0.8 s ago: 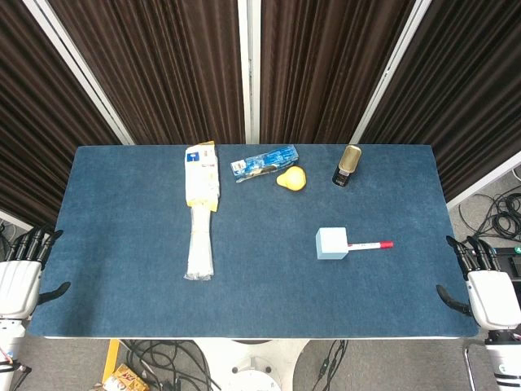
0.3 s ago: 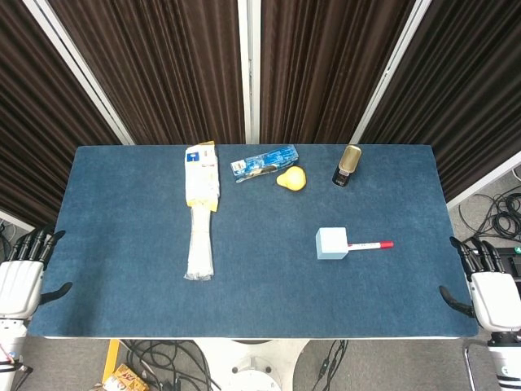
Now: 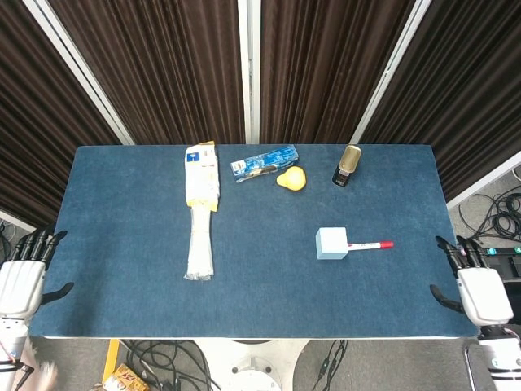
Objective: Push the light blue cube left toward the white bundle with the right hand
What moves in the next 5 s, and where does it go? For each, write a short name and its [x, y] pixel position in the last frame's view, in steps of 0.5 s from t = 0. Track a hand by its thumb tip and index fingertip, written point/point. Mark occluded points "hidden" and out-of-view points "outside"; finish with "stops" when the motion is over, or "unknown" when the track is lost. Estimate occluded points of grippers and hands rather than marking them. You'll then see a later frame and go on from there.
light blue cube: [331, 244] [331, 244] [331, 244] [331, 244] [331, 244] [324, 244] [297, 245] [281, 245] [274, 245] [244, 245] [230, 244]
white marker with red cap: [369, 246] [369, 246] [369, 246] [369, 246] [369, 245] [362, 244] [334, 245] [331, 246] [314, 245] [283, 245] [272, 243]
left robot hand: [73, 283]/[67, 232] [71, 285]/[64, 233] [66, 287]/[58, 235] [64, 288]/[55, 236] [62, 289]/[53, 237] [62, 288]/[52, 237] [61, 288]/[50, 236] [62, 287]/[51, 236] [61, 289]/[50, 237] stops
right robot hand: [431, 286]/[436, 237] [395, 266]/[388, 236] [383, 257]/[378, 237] [376, 252]/[373, 239] [378, 249]/[376, 238] [371, 248]/[369, 237] [343, 249]/[340, 238] [340, 250]/[337, 239] [324, 249]/[321, 237] [292, 249]/[289, 238] [282, 246]/[278, 235]

